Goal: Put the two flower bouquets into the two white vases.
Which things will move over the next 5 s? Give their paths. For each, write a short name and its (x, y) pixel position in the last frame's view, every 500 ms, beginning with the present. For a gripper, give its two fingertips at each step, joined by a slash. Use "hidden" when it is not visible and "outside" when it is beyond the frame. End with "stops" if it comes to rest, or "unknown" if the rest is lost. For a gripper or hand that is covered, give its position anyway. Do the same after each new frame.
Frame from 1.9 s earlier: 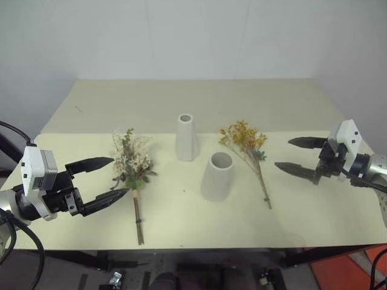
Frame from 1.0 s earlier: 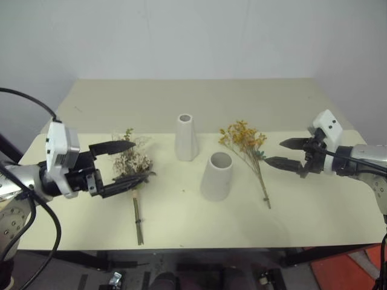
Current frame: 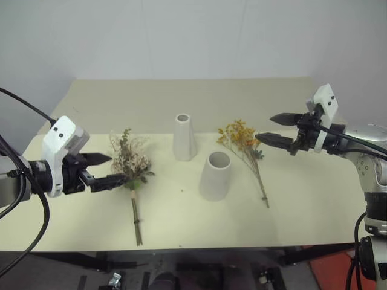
pink rose and white flower bouquet: (132, 176) (129, 178) (133, 176) (134, 176) (136, 159) (115, 77) (141, 21) (159, 9) (172, 9) (180, 18) (182, 28)
left gripper: (112, 158)/(129, 178) (112, 199)/(132, 211) (126, 191)/(151, 198) (127, 192)/(149, 196) (129, 182)/(134, 183) (112, 123)/(119, 123) (145, 54)/(151, 56) (167, 41)/(172, 42) (181, 39)/(185, 40) (189, 51)/(192, 53) (189, 63)/(193, 64)
right gripper: (270, 118)/(255, 136) (261, 117)/(254, 140) (258, 117)/(253, 140) (256, 117)/(253, 142) (255, 119)/(253, 144) (252, 119)/(249, 143) (249, 109)/(238, 129) (252, 107)/(237, 126) (257, 109)/(241, 128) (264, 112)/(247, 131) (264, 113)/(247, 132)

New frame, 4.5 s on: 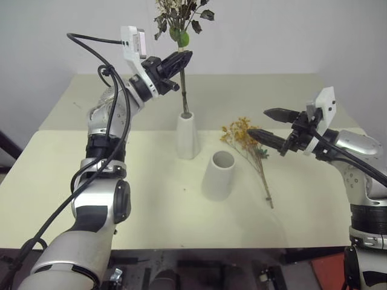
pink rose and white flower bouquet: (180, 18) (182, 28) (183, 39) (184, 47) (183, 44) (182, 42) (183, 42) (187, 49) (178, 53) (166, 70) (173, 73)
left gripper: (189, 51)/(192, 53) (189, 63)/(193, 64) (190, 75)/(194, 75) (190, 84)/(194, 85) (189, 82)/(194, 83) (189, 80)/(193, 81) (190, 79)/(194, 80) (192, 84)/(196, 85) (184, 88)/(201, 91) (176, 92)/(198, 98) (162, 104)/(181, 117)

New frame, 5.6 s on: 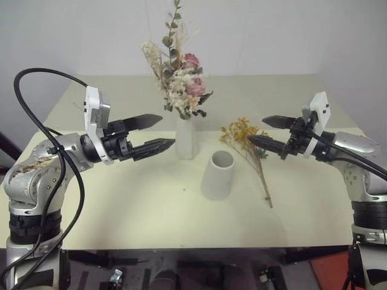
pink rose and white flower bouquet: (178, 76) (173, 77) (173, 77) (167, 78) stops
yellow flower bouquet: (250, 153) (250, 153) (250, 153) (247, 150) (249, 135) (270, 71) (281, 36) (252, 50) (222, 63) (218, 84) (216, 101)
left gripper: (163, 118)/(175, 141) (167, 128)/(172, 159) (168, 133)/(170, 165) (169, 135)/(170, 167) (168, 136)/(169, 168) (165, 136)/(167, 168) (162, 136)/(165, 168) (162, 135)/(165, 167) stops
right gripper: (261, 120)/(247, 137) (264, 129)/(250, 144) (268, 151)/(252, 164) (263, 160)/(249, 170) (261, 152)/(258, 154) (268, 103)/(264, 104) (261, 71)/(258, 72) (238, 94)/(235, 95) (215, 117)/(212, 118) (214, 126)/(207, 133) (213, 132)/(203, 144)

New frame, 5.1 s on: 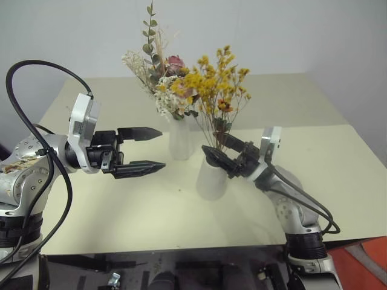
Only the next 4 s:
yellow flower bouquet: (215, 104) (245, 96) (236, 94) (236, 95) (236, 95) (237, 95) (237, 95) (236, 94) (236, 134)
right gripper: (213, 133)/(202, 147) (235, 127)/(222, 142) (233, 124)/(221, 140) (230, 138)/(223, 156) (238, 139)/(232, 157) (244, 137)/(235, 150) (240, 123)/(227, 135) (241, 113)/(230, 125) (244, 119)/(229, 134)

